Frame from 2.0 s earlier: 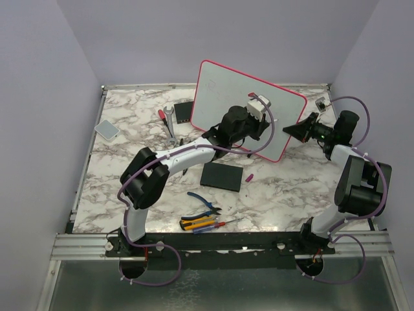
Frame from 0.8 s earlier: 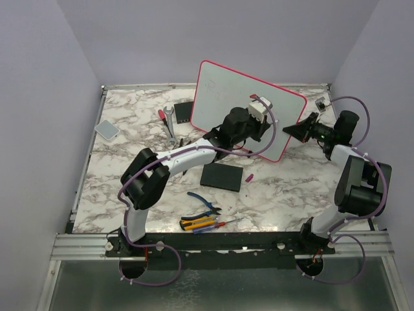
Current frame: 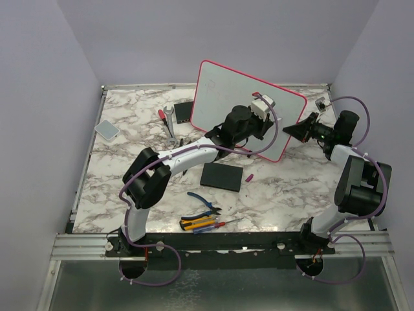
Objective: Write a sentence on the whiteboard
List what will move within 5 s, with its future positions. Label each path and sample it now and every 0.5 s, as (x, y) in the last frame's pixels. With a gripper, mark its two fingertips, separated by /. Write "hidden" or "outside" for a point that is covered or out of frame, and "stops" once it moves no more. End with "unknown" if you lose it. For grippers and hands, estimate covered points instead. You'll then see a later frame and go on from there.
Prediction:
white marker pen: (272, 121) (272, 122) (270, 131) (268, 128) (266, 125) (265, 128) (266, 128) (272, 131) (275, 131) (277, 133) (279, 132)
robot's left gripper: (270, 120)/(271, 121) (270, 121)/(271, 122) (268, 129)/(269, 130) (268, 125)/(269, 126) (266, 124)/(267, 125) (265, 126)/(266, 127) (266, 127)/(267, 128) (271, 129)/(272, 130) (275, 130)/(276, 131) (274, 131)/(275, 132) (279, 129)/(280, 130)
robot's right gripper: (284, 129)/(284, 128) (284, 129)/(284, 128) (284, 129)/(284, 128) (283, 131)/(285, 129) (283, 130)/(288, 126) (286, 125)/(292, 120) (293, 115)/(295, 112) stops

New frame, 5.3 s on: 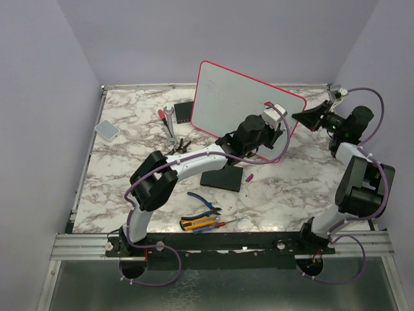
white marker pen: (281, 131) (278, 132) (275, 132) (275, 132) (274, 133) (274, 135) (278, 137) (280, 138) (270, 128) (229, 119) (192, 111)
robot's left gripper: (279, 129)/(280, 130) (275, 130)/(276, 130) (273, 130)/(274, 131) (273, 131)/(274, 131) (272, 132)/(273, 132) (272, 134)/(273, 135) (277, 134)/(278, 135) (279, 137)/(280, 138) (270, 126)/(271, 126) (219, 113)/(221, 114) (193, 110)/(194, 110)

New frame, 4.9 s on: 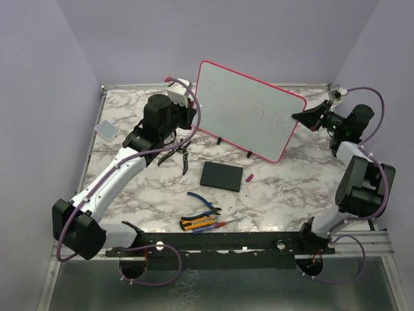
white marker pen: (192, 111) (194, 115) (195, 118) (198, 120) (207, 115) (207, 117) (205, 127) (203, 133) (204, 128) (206, 121) (208, 114)
robot's left gripper: (195, 110)/(196, 110) (184, 115)/(186, 115) (187, 122)/(188, 122) (198, 120)/(199, 120) (207, 114)/(208, 114) (208, 114)/(209, 115) (206, 125)/(207, 125) (204, 132)/(205, 132) (205, 128)/(206, 128) (207, 121)/(208, 121) (209, 112)/(210, 113)

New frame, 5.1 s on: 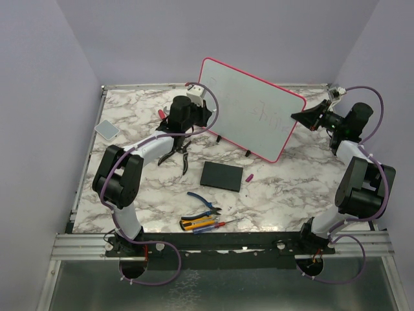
white marker pen: (208, 113) (208, 113) (206, 121) (209, 122) (211, 124) (209, 128) (206, 127) (203, 126) (202, 126) (201, 124) (205, 120)
robot's left gripper: (209, 111)/(211, 112) (209, 112)/(210, 112) (208, 120)/(209, 121) (209, 121)/(210, 121) (212, 123)/(213, 123) (210, 127)/(211, 128) (205, 126)/(206, 126) (203, 125)/(204, 125) (203, 125)/(204, 125) (201, 122)/(203, 123) (207, 120)/(208, 120)

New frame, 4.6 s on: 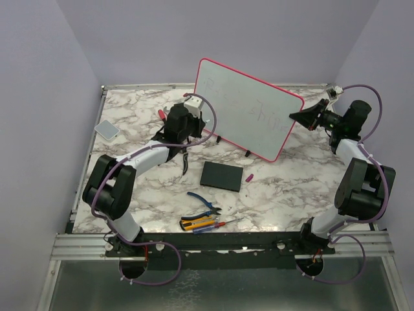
white marker pen: (201, 124) (206, 119) (211, 121) (215, 123) (217, 126) (217, 128) (217, 133) (217, 133) (217, 130) (219, 127) (220, 125)
robot's left gripper: (203, 122)/(204, 123) (209, 118)/(210, 119) (216, 122)/(217, 122) (216, 122)/(217, 122) (219, 124)/(220, 125) (219, 127)/(220, 127) (218, 131)/(219, 131) (218, 131)/(219, 131) (219, 129)/(220, 129) (220, 126)/(221, 126) (221, 124)/(222, 124)

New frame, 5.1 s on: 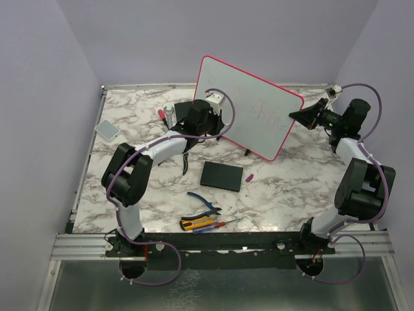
white marker pen: (220, 125) (222, 125) (224, 125) (222, 125) (227, 130) (228, 128) (228, 129) (227, 133) (225, 128) (226, 122) (228, 121)
robot's left gripper: (221, 123)/(222, 124) (224, 124)/(224, 124) (226, 124)/(227, 124) (224, 123)/(225, 123) (229, 128)/(230, 129) (230, 127)/(231, 127) (229, 128)/(230, 128) (227, 132)/(228, 133) (227, 129)/(228, 129) (229, 120)/(230, 121) (231, 121)/(232, 121)

